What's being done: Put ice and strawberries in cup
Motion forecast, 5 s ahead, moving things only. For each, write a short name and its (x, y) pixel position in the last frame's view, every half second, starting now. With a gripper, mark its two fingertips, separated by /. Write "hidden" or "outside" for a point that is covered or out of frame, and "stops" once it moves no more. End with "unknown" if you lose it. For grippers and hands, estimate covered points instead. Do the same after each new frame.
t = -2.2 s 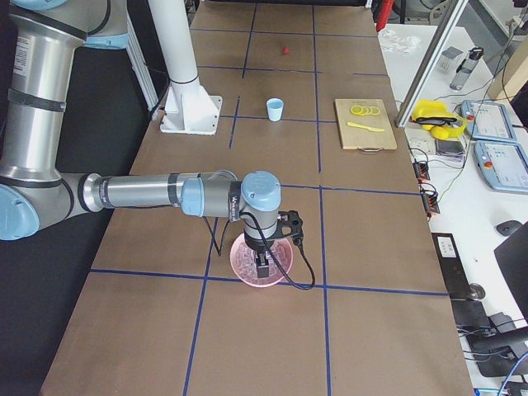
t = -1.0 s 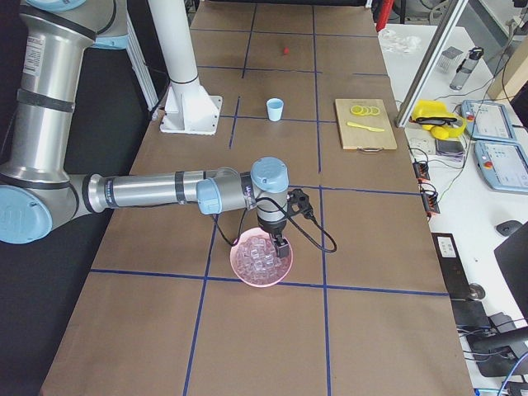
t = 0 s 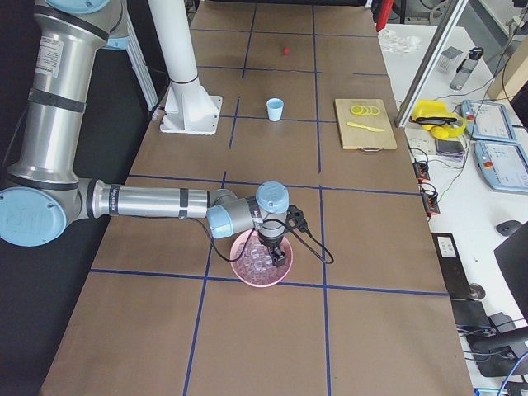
clear ice cube: (273, 265) (273, 265) (273, 265) (273, 264) (279, 250) (293, 214) (289, 163) (281, 118) (276, 109) (271, 100) hidden
left gripper: (280, 266)/(271, 257) (277, 267)/(272, 258) (275, 268)/(274, 260) (272, 267)/(276, 262) (275, 251)/(283, 249) (289, 216)/(298, 213) (287, 165)/(292, 161) (280, 120)/(282, 116) (275, 110)/(277, 107) (270, 101)/(272, 98) (271, 102)/(273, 99)

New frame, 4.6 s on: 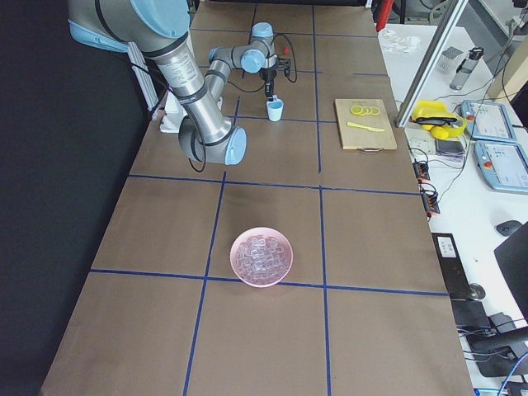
left gripper: (270, 100)/(271, 97) (271, 102)/(273, 99) (275, 114)/(277, 111) (282, 145)/(286, 140) (286, 174)/(294, 169) (268, 194)/(287, 196) (250, 214)/(280, 222) (244, 231)/(277, 240) (245, 245)/(276, 252) (246, 250)/(274, 255) (246, 251)/(271, 256)

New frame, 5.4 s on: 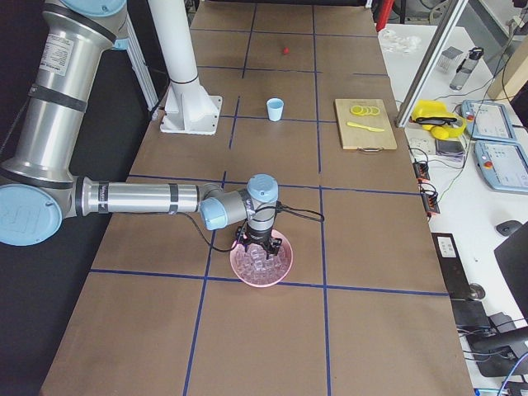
clear ice cube: (256, 252) (256, 252) (257, 249) (260, 236) (266, 215) (271, 193) (273, 161) (274, 128) (276, 96) stops
left gripper: (246, 252)/(269, 257) (249, 252)/(264, 255) (252, 249)/(262, 251) (255, 235)/(264, 237) (263, 215)/(268, 214) (271, 195)/(272, 190) (273, 162)/(274, 158) (274, 129)/(275, 126) (275, 97)/(276, 94) stops

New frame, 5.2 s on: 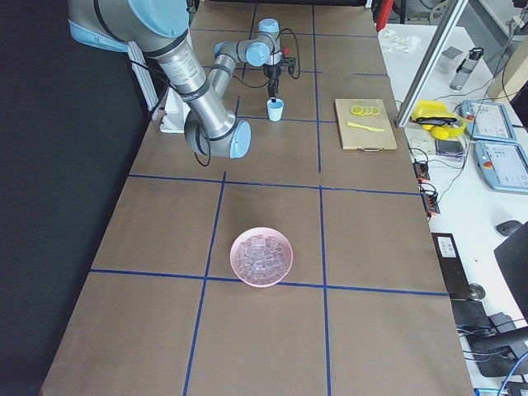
clear ice cube: (262, 271) (262, 271) (262, 271) (262, 271) (262, 271) (262, 271) (262, 271) (262, 271) (263, 267) (270, 247) (285, 207)
left gripper: (272, 101)/(274, 98) (279, 112)/(281, 107) (286, 125)/(287, 118) (287, 166)/(292, 160) (282, 206)/(283, 198) (275, 238)/(271, 229) (269, 256)/(267, 247) (263, 273)/(264, 264) (261, 270)/(265, 264) (268, 249)/(273, 245) (283, 209)/(289, 206)

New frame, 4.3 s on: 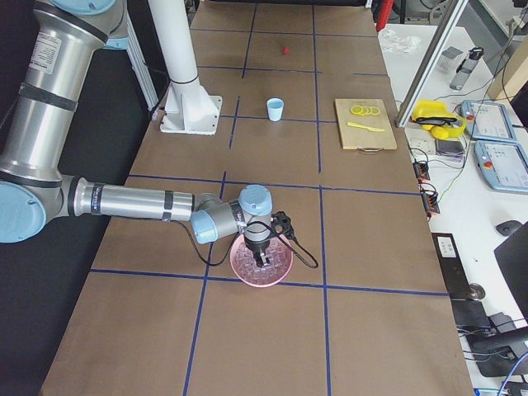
clear ice cube: (263, 265) (279, 225) (288, 184) (285, 140) (281, 108) (276, 95) (277, 95) (276, 98) (275, 101) hidden hidden
left gripper: (261, 266)/(266, 262) (276, 227)/(282, 223) (286, 185)/(291, 182) (284, 141)/(287, 138) (281, 110)/(282, 107) (275, 96)/(276, 93) (276, 97)/(278, 94) (275, 99)/(277, 96) (274, 101)/(276, 99) (279, 102)/(280, 98) (294, 129)/(297, 124)

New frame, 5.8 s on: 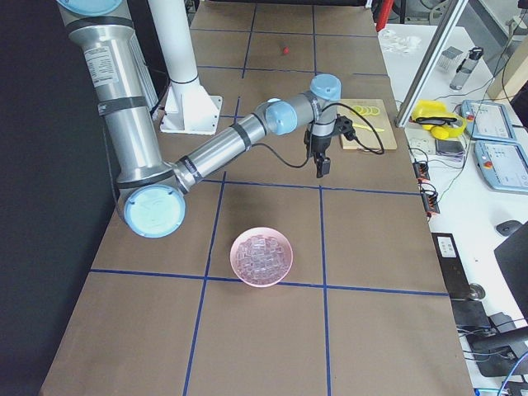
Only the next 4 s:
left gripper: (319, 177)/(327, 172) (303, 223)/(307, 216) (286, 269)/(287, 260) (274, 305)/(272, 293) stops
right gripper: outside outside outside (291, 34)/(291, 30) (289, 41)/(289, 36) (286, 47)/(287, 43) (284, 52)/(285, 48) (287, 50)/(288, 46) (290, 47)/(290, 44)

